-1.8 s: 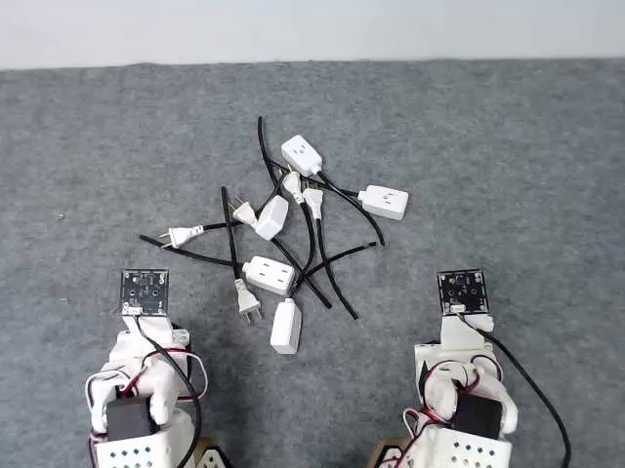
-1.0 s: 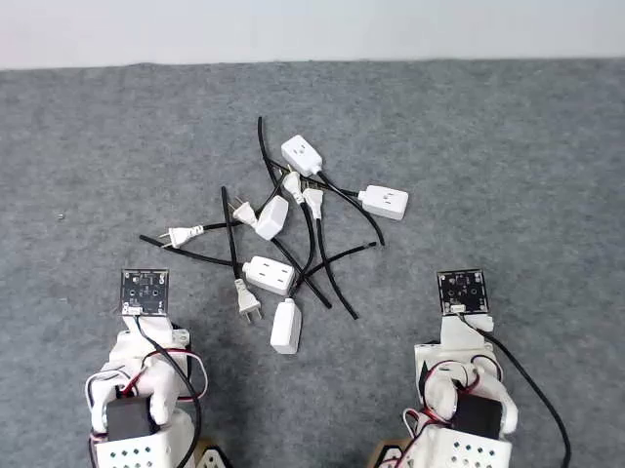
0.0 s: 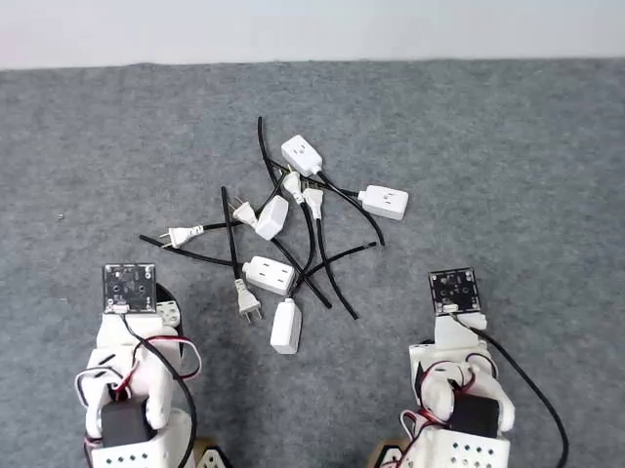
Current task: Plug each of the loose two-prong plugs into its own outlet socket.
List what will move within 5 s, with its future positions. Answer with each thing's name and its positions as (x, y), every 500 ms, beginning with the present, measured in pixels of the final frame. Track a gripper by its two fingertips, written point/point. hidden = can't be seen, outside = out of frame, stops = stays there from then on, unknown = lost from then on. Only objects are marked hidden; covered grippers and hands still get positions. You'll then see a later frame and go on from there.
white outlet socket with black cord: (248, 269) (248, 269) (248, 269) (248, 269) (248, 269) (248, 269) (248, 269) (243, 278) (236, 288) (232, 298) (243, 306)
white two-prong plug with black cord: (237, 268) (237, 268) (237, 268) (237, 268) (237, 268) (237, 268) (233, 270) (225, 311) (215, 361) (210, 393) (211, 395)
white two-prong plug with black cord: (215, 224) (215, 224) (215, 224) (215, 224) (215, 224) (215, 224) (215, 226) (217, 230) (219, 236) stops
white outlet socket with black cord: (271, 199) (271, 199) (271, 199) (271, 199) (271, 199) (271, 199) (271, 199) (276, 198) (282, 197) stops
white outlet socket with black cord: (296, 308) (296, 308) (296, 308) (296, 308) (296, 308) (296, 308) (296, 308) (300, 310) (305, 313) stops
left gripper: (147, 289)/(157, 284) (147, 290)/(174, 287) (182, 288)/(198, 296) (217, 287)/(222, 305) (241, 281)/(240, 309) (251, 262)/(251, 295) (259, 258)/(255, 286) (245, 264)/(253, 283) (227, 271)/(250, 281) (214, 280)/(247, 282) (226, 288)/(260, 287)
right gripper: (436, 343)/(426, 342) (442, 314)/(433, 313) (454, 309)/(444, 308) (466, 305)/(455, 303) (468, 302)/(457, 300) (461, 302)/(450, 300) (457, 301)/(446, 300) (456, 300)/(446, 298) stops

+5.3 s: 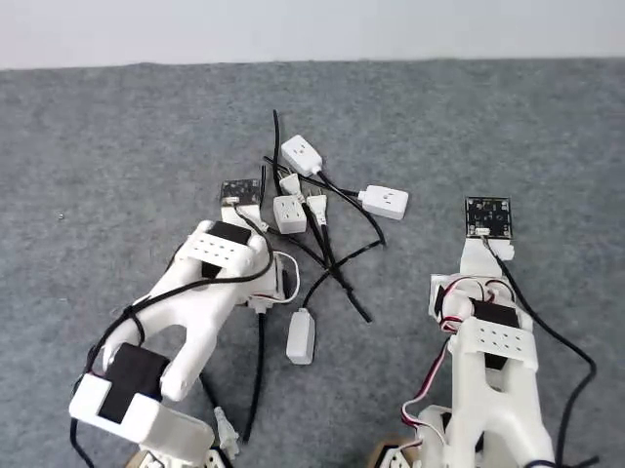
white two-prong plug with black cord: (211, 395) (211, 395) (211, 395) (211, 395) (211, 395) (211, 395) (211, 395) (217, 392) (224, 390) stops
left gripper: (246, 289)/(283, 287) (218, 284)/(262, 283) (146, 303)/(180, 290) (112, 304)/(140, 287) (78, 305)/(101, 284) (19, 313)/(43, 292) outside outside outside outside outside
right gripper: (457, 296)/(446, 294) (457, 296)/(446, 294) (407, 313)/(394, 316) (326, 364)/(312, 376) (244, 414)/(229, 436) (239, 415)/(223, 440) (233, 415)/(216, 437) (237, 412)/(219, 432) (241, 408)/(222, 428) (242, 404)/(224, 422) (240, 402)/(226, 413)

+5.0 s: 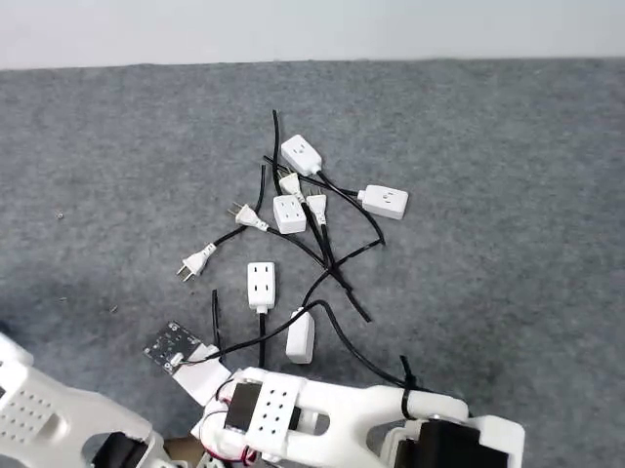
white two-prong plug with black cord: (228, 388) (213, 400) (217, 398) (258, 387) (283, 380) hidden hidden (437, 326) (433, 324) stops
left gripper: outside outside outside outside (33, 314)/(57, 295) (88, 291)/(114, 276) (123, 278)/(151, 264) (91, 298)/(116, 281) stops
right gripper: (240, 402)/(226, 413) (228, 406)/(217, 415) (227, 400)/(216, 408) (266, 385)/(255, 394) (317, 367)/(307, 375) (387, 343)/(376, 347) (443, 324)/(432, 324) (445, 323)/(434, 322) (438, 319)/(427, 318) stops

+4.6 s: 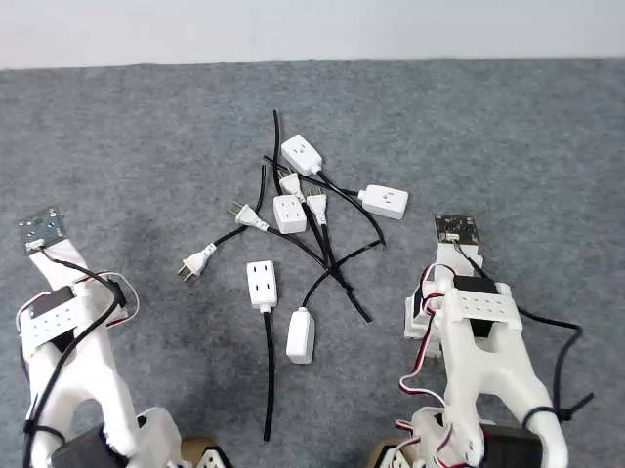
white two-prong plug with black cord: (432, 324) (429, 322) (427, 320) hidden hidden (260, 273) (260, 279) (265, 295) (270, 267) (263, 252) (254, 240)
left gripper: (91, 298)/(116, 282) (91, 298)/(116, 282) (91, 298)/(116, 282) (110, 290)/(141, 281) (140, 282)/(173, 284) (188, 290)/(213, 307) (198, 304)/(219, 327) (200, 323)/(220, 347) (168, 312)/(195, 324) (159, 308)/(188, 315) (158, 308)/(188, 315)
right gripper: (436, 319)/(425, 318) (433, 317)/(422, 316) (430, 314)/(419, 314) (395, 303)/(385, 305) (349, 294)/(340, 299) (295, 306)/(286, 313) (276, 304)/(267, 312) (274, 303)/(264, 310) (274, 280)/(263, 284) (267, 271)/(256, 275) (260, 261)/(248, 265)

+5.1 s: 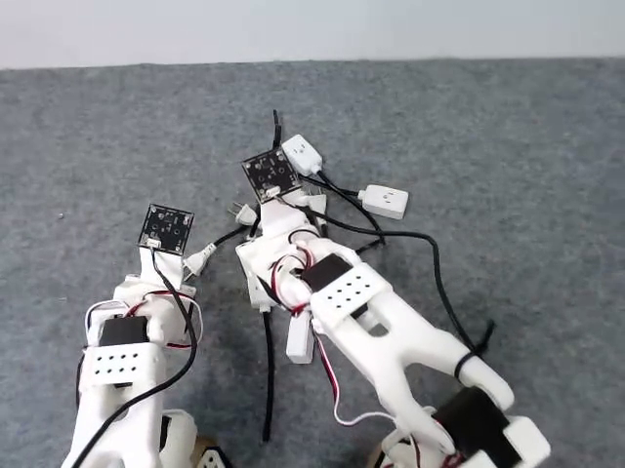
white outlet socket with black cord: (265, 309) (265, 309) (265, 309) (265, 310) (265, 311) (266, 310) (273, 306) (273, 307) (273, 307) (262, 302) (254, 299)
white two-prong plug with black cord: (253, 238) (255, 238) (256, 239) (259, 241) (266, 247) (287, 257) (320, 251) (331, 247) (342, 243) (338, 245) (334, 246)
left gripper: (158, 308)/(188, 315) (158, 308)/(188, 315) (158, 308)/(188, 315) (158, 308)/(188, 315) (158, 308)/(188, 315) (158, 308)/(188, 315) (158, 308)/(188, 315) (166, 305)/(197, 314) (272, 289)/(308, 297) (248, 281)/(284, 284) (222, 272)/(258, 269)
right gripper: (259, 258)/(247, 262) (260, 258)/(248, 262) (261, 258)/(250, 262) (263, 260)/(251, 264) (267, 262)/(255, 267) (278, 267)/(267, 274) (298, 263)/(288, 272) (322, 250)/(311, 257) (360, 232)/(349, 240) (351, 237)/(339, 245) (335, 245)/(323, 252)

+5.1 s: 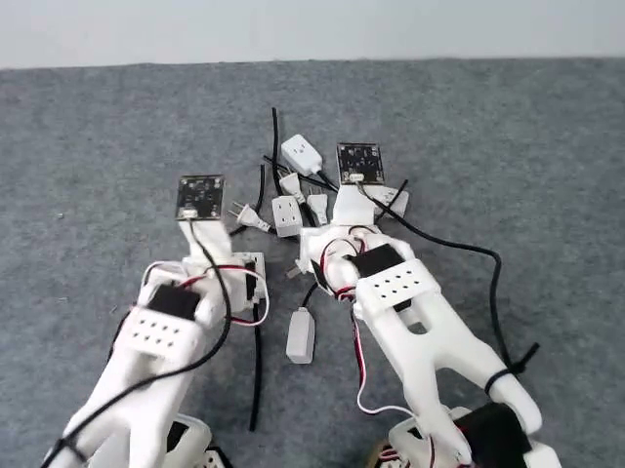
white two-prong plug with black cord: (333, 247) (333, 247) (334, 248) (333, 247) (332, 249) (328, 249) (327, 246) (349, 256) (363, 263) (359, 265) (357, 267)
white two-prong plug with black cord: (307, 214) (307, 214) (307, 214) (307, 214) (307, 214) (306, 213) (312, 216) (322, 224) (326, 227) stops
left gripper: (217, 269)/(252, 265) (232, 268)/(268, 264) (232, 268)/(268, 264) (235, 271)/(268, 267) stops
right gripper: (329, 248)/(316, 254) (321, 252)/(307, 259) (328, 252)/(312, 260) (328, 251)/(312, 259) (330, 252)/(315, 258) (331, 251)/(316, 254) (333, 248)/(320, 250) (357, 256)/(342, 258) (377, 268)/(359, 267) (370, 273)/(349, 273) (368, 284)/(344, 285)

